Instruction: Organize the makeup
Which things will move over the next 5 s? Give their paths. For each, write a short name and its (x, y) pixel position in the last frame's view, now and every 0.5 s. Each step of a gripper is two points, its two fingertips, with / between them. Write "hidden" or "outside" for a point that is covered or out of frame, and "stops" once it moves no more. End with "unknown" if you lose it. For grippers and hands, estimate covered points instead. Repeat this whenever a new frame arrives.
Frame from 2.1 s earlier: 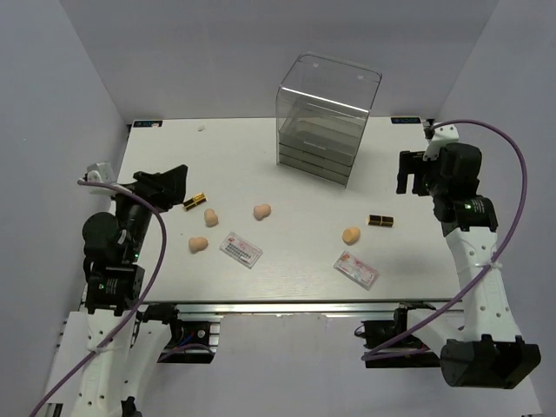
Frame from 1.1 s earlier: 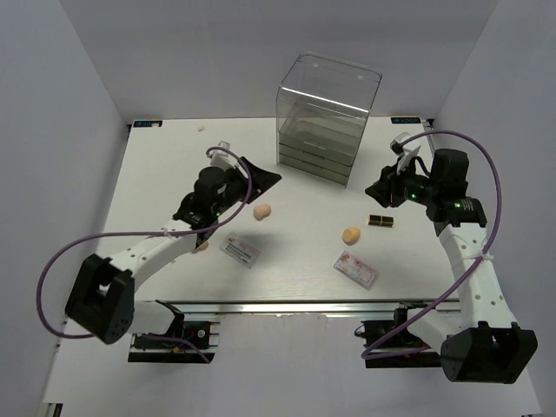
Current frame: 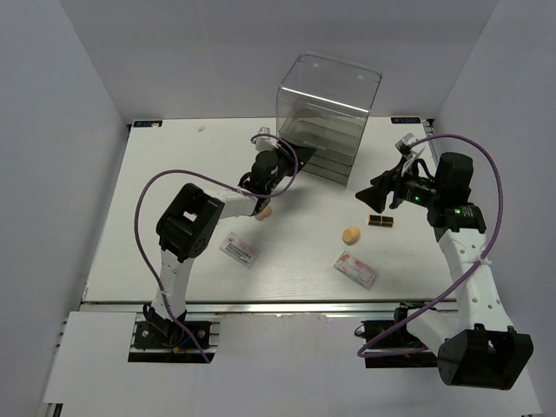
robot's left gripper: (308, 154)/(314, 148) (309, 149)/(314, 143) (311, 145)/(314, 140) (309, 143)/(310, 142) (305, 143)/(305, 142) (305, 137)/(305, 136) (305, 134)/(305, 133) (305, 133)/(305, 132) (300, 134)/(302, 125) (276, 162)/(281, 155) (256, 201)/(274, 196)
robot's right gripper: (356, 193)/(370, 181) (357, 194)/(371, 183) (358, 194)/(372, 182) (358, 194)/(372, 182) (357, 185)/(372, 177) (353, 156)/(366, 153) (337, 132)/(349, 128) (339, 128)/(346, 126) (341, 126)/(344, 125) (341, 122)/(343, 121) (342, 119)/(344, 119)

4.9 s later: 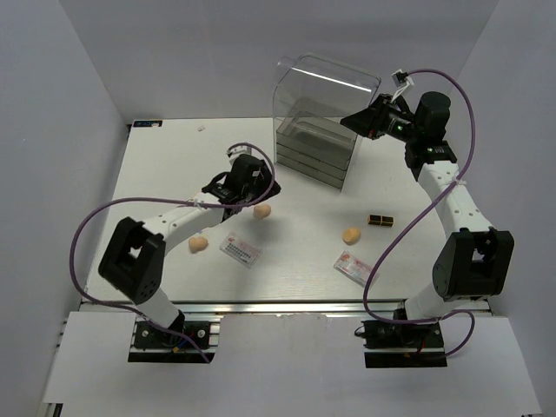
peach gourd-shaped makeup sponge: (261, 211) (261, 211) (262, 210) (285, 162) (299, 130) (302, 125) (310, 137) stops
peach gourd-shaped makeup sponge: hidden (211, 217) (211, 217) (211, 217) (211, 217) (211, 217) (211, 217) (211, 217) (211, 217) (211, 217) (228, 203)
robot's left gripper: (262, 194)/(278, 187) (249, 211)/(265, 209) (261, 209)/(261, 209) (284, 149)/(285, 149) (299, 126)/(299, 126) (299, 133)/(301, 124) (300, 132)/(300, 131) (270, 155)/(273, 151) (202, 221)/(220, 207) (205, 221)/(215, 214) (225, 206)/(227, 205)

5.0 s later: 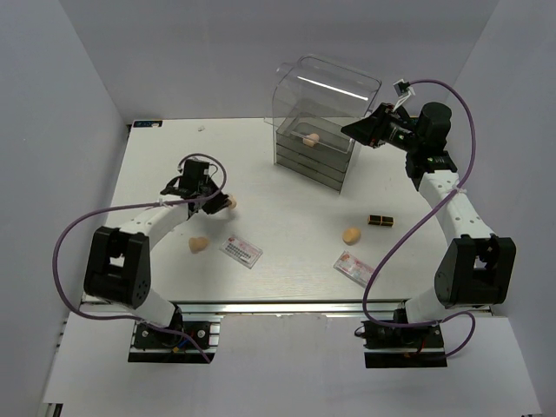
peach gourd-shaped makeup sponge: (229, 202) (277, 158) (303, 130) (305, 123) (323, 119) (323, 126) stops
peach gourd-shaped makeup sponge: (198, 244) (198, 244) (198, 244) (198, 244) (198, 244) (198, 244) (198, 244) (198, 244) (200, 240) (207, 222) (246, 197)
robot's left gripper: (228, 203)/(230, 202) (280, 163)/(280, 161) (299, 136)/(299, 135) (302, 130)/(301, 121) (302, 133)/(301, 130) (279, 161)/(279, 160) (214, 227)/(225, 201) (189, 255)/(196, 232) (194, 246)/(198, 234) (203, 225)/(204, 223) (241, 198)/(242, 196)

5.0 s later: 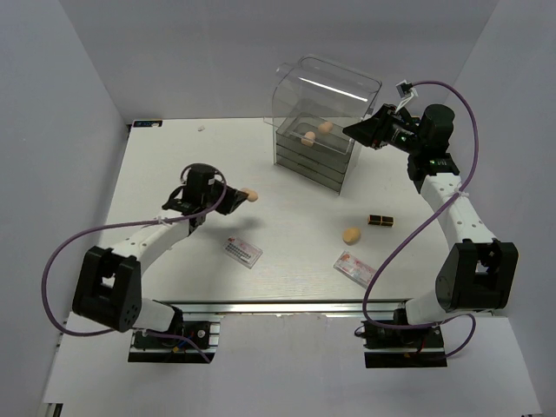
peach gourd-shaped makeup sponge: (249, 195) (292, 155) (312, 137) (317, 132) (331, 138) (339, 142) (343, 146) stops
robot's left gripper: (245, 196)/(246, 195) (289, 156)/(290, 155) (309, 139)/(309, 138) (310, 139)/(311, 129) (310, 139)/(311, 133) (299, 164)/(299, 164) (327, 221)/(336, 223) (333, 227)/(348, 233) (341, 222)/(356, 228) (342, 229)/(356, 236) (349, 235)/(352, 236)

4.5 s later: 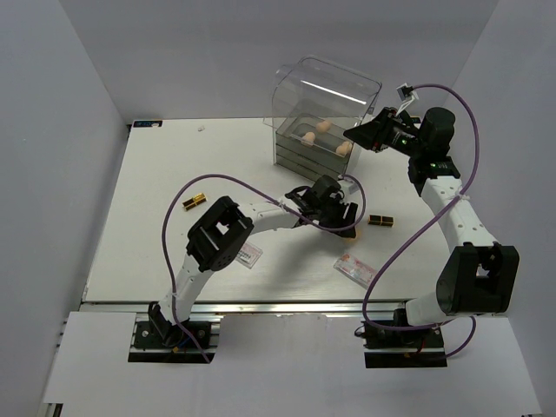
peach gourd-shaped makeup sponge: (308, 138) (308, 138) (308, 138) (308, 138) (308, 138) (308, 138) (308, 139) (303, 135) (299, 132) stops
peach gourd-shaped makeup sponge: (323, 127) (323, 127) (323, 127) (323, 127) (323, 127) (323, 127) (323, 127) (324, 127) (329, 129) (338, 130) (341, 130)
orange teardrop makeup sponge: (351, 235) (344, 232) (336, 229) (320, 204) (301, 173) (301, 154) (306, 141) (310, 137) (312, 139) (310, 144) (309, 142)
robot's left gripper: (342, 229)/(355, 236) (350, 235)/(352, 236) (340, 236)/(341, 237) (307, 206)/(309, 206) (299, 177)/(300, 177) (303, 155)/(303, 154) (306, 145)/(306, 143) (306, 137)/(307, 128) (307, 139)/(308, 121) (303, 160)/(306, 141) (286, 184)/(295, 165)

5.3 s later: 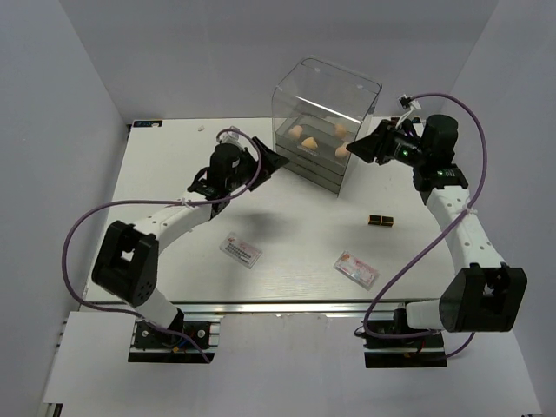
robot's left gripper: (270, 174)/(287, 160) (254, 155)/(258, 153) (287, 172)/(291, 166) (298, 162)/(301, 154) (301, 160)/(302, 155) (301, 159)/(302, 156) (299, 159)/(299, 159) (290, 175)/(290, 175) (286, 183)/(289, 174) (269, 191)/(281, 177) (221, 201)/(244, 192)
robot's right gripper: (347, 146)/(355, 144) (360, 168)/(360, 168) (357, 184)/(369, 177) (357, 187)/(368, 180) (358, 186)/(369, 180) (358, 186)/(369, 180) (358, 186)/(369, 180) (358, 187)/(369, 180) (357, 197)/(373, 186) (372, 218)/(386, 199) (380, 229)/(387, 210)

